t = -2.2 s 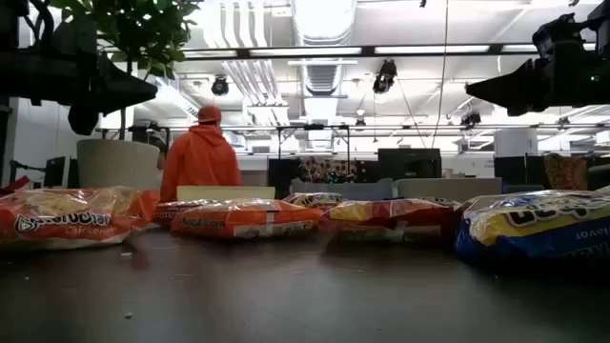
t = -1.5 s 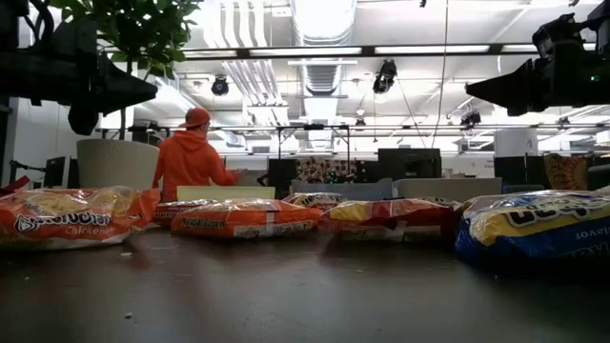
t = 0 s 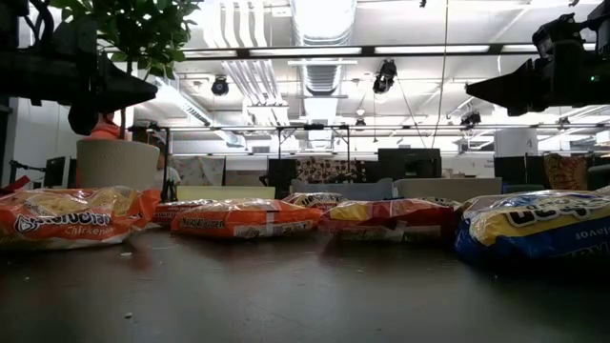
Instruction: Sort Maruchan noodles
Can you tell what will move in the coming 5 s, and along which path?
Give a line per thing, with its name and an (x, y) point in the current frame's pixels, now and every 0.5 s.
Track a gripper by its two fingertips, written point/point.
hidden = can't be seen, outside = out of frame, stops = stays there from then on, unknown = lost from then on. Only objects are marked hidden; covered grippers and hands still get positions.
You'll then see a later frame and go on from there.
left gripper: (156, 93)/(157, 89) (156, 93)/(157, 89) (156, 93)/(157, 89) (156, 93)/(157, 89) (155, 88)/(156, 83) (152, 70)/(153, 66) (150, 48)/(151, 44) (149, 26)/(150, 21) (151, 10)/(152, 5) (164, 7)/(164, 3) (190, 25)/(191, 20)
right gripper: (465, 88)/(466, 92) (465, 88)/(466, 92) (465, 88)/(466, 92) (465, 85)/(466, 91) (459, 76)/(459, 83) (433, 69)/(433, 75) (391, 69)/(392, 75) (348, 69)/(350, 75) (318, 80)/(321, 85) (324, 112)/(327, 116) (382, 156)/(387, 157)

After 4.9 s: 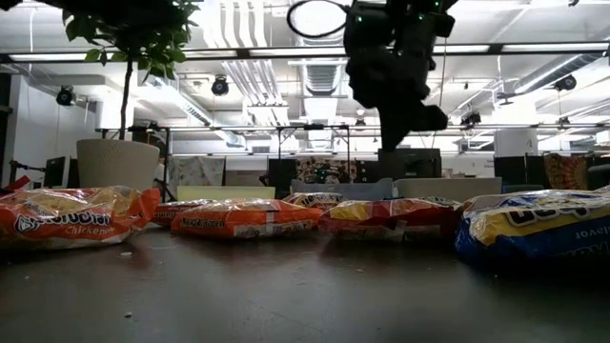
left gripper: (185, 19)/(185, 14) (213, 48)/(214, 43) (233, 50)/(234, 44) (248, 52)/(250, 47) (263, 56)/(265, 51) (277, 59)/(280, 54) (301, 119)/(304, 115) (283, 151)/(287, 146) (288, 170)/(292, 166) (292, 210)/(296, 207) (290, 210)/(295, 207)
right gripper: (385, 151)/(391, 152) (368, 178)/(374, 179) (324, 172)/(329, 175) (322, 164)/(327, 167) (328, 159)/(334, 163) (334, 153)/(340, 158) (376, 139)/(382, 144) (389, 152)/(394, 157) (375, 132)/(390, 151) (367, 173)/(397, 195) (340, 190)/(375, 212)

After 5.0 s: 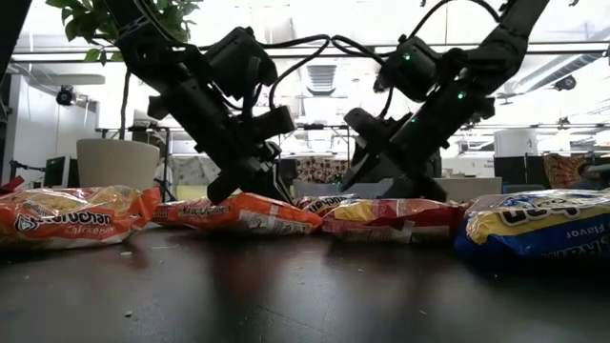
red Maruchan noodle packet: (325, 207) (322, 203) (318, 196) (327, 142) (345, 137) (360, 150) (369, 173) (373, 187) (371, 193) (367, 197) (367, 197)
orange Maruchan noodle packet: (248, 214) (247, 214) (231, 217) stops
left gripper: (290, 210)/(295, 207) (289, 210)/(294, 207) (280, 197)/(285, 194) (269, 87)/(273, 82) (259, 57)/(263, 52) (243, 43)/(245, 38) (216, 23)/(218, 18) (213, 23)/(214, 18) (214, 24)/(216, 19) (221, 30)/(223, 25) (213, 21)/(216, 17)
right gripper: (340, 190)/(375, 212) (316, 188)/(351, 210) (316, 178)/(329, 188) (330, 122)/(336, 127) (344, 121)/(349, 125) (356, 139)/(362, 141) (365, 164)/(371, 164) (366, 180)/(372, 180) (364, 182)/(373, 182) (367, 152)/(379, 147) (380, 153)/(390, 151)

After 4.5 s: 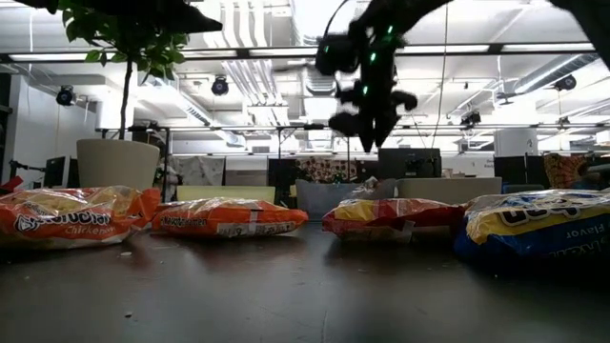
left gripper: (221, 30)/(223, 25) (213, 21)/(216, 17) (205, 13)/(208, 9) (197, 5)/(201, 1) outside outside outside (295, 85)/(298, 81) (346, 134)/(350, 129) (353, 161)/(357, 156) (359, 188)/(363, 183)
right gripper: (367, 152)/(379, 147) (380, 153)/(390, 151) (392, 154)/(400, 156) (405, 155)/(411, 160) (398, 150)/(404, 154) (399, 151)/(404, 155) (405, 156)/(410, 160) (426, 161)/(431, 166) (431, 165)/(440, 172) (425, 169)/(441, 179) (421, 174)/(445, 188)

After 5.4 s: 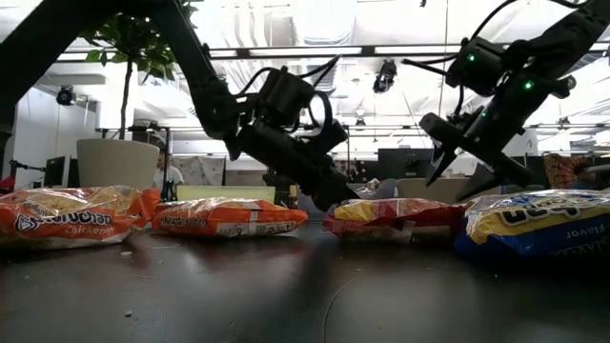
blue Maruchan noodle packet: hidden hidden (385, 208) (376, 205) (369, 179) (390, 125) (436, 127) (463, 152) (474, 165) (477, 172) (481, 180)
left gripper: (358, 207)/(362, 203) (350, 217)/(355, 213) (349, 217)/(354, 213) (347, 219)/(352, 215) (332, 182)/(335, 178) (315, 92)/(318, 89) (311, 85)/(314, 80) stops
right gripper: (426, 186)/(456, 201) (410, 199)/(446, 214) (376, 197)/(411, 215) (375, 195)/(387, 207) (377, 164)/(384, 173) (392, 111)/(396, 114) (427, 120)/(433, 122) (451, 153)/(457, 153) (462, 170)/(467, 168) (464, 174)/(470, 172) (464, 175)/(475, 172)

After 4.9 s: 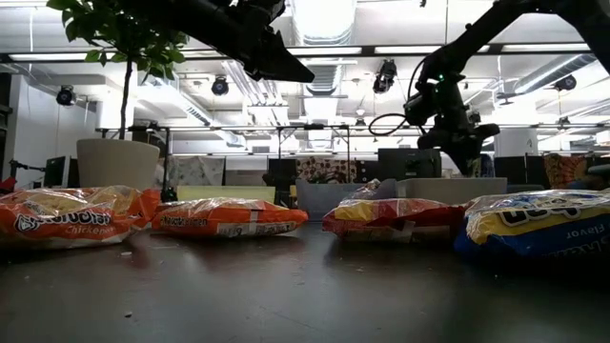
orange Maruchan noodle packet: (231, 217) (231, 217) (231, 217) (231, 217) (231, 217) (231, 217) (252, 217) (269, 216) stops
left gripper: (312, 82)/(315, 76) (312, 82)/(315, 76) (293, 108)/(296, 103) (241, 144)/(246, 140) (208, 180)/(214, 177) (220, 199)/(228, 195) (246, 176)/(253, 171) (257, 167)/(264, 162) (231, 201)/(238, 196) (223, 220)/(231, 215) (224, 225)/(232, 220)
right gripper: (465, 177)/(476, 174) (460, 166)/(473, 161) (442, 115)/(456, 115) (402, 64)/(413, 71) (382, 89)/(390, 100) (372, 96)/(376, 111) (354, 124)/(361, 140) (335, 150)/(345, 166) (307, 165)/(325, 186) (287, 176)/(313, 198) (275, 190)/(305, 210)

